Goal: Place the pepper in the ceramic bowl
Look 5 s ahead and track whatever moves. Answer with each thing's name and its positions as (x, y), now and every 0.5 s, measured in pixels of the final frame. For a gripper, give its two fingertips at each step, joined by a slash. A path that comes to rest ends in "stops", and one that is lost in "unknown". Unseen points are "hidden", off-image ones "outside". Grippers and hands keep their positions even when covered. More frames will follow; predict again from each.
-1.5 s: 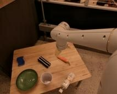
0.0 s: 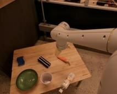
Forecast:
orange pepper: (63, 60) (63, 60) (63, 60) (63, 60) (63, 60) (63, 60) (63, 60) (61, 62) (60, 61) (57, 57) (51, 52)
robot's right gripper: (57, 55)/(68, 48) (57, 55)/(68, 48) (57, 55)/(68, 48) (57, 58)/(67, 52) (56, 65)/(65, 59) (56, 62)/(65, 56) (57, 62)/(64, 57) (59, 62)/(61, 60) (60, 62)/(60, 61) (57, 57)/(57, 56) (51, 51)/(51, 51)

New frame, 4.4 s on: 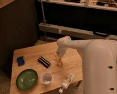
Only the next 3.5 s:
orange pepper: (58, 59) (53, 51) (42, 55) (38, 58) (33, 60) (23, 70) (20, 77) (22, 77)
robot's right gripper: (58, 58)/(58, 58) (52, 51)/(53, 51) (42, 55)/(43, 55) (38, 58)/(39, 58) (35, 59)/(36, 58) (23, 71)/(23, 70) (17, 86)/(20, 78) (16, 87)/(23, 74)

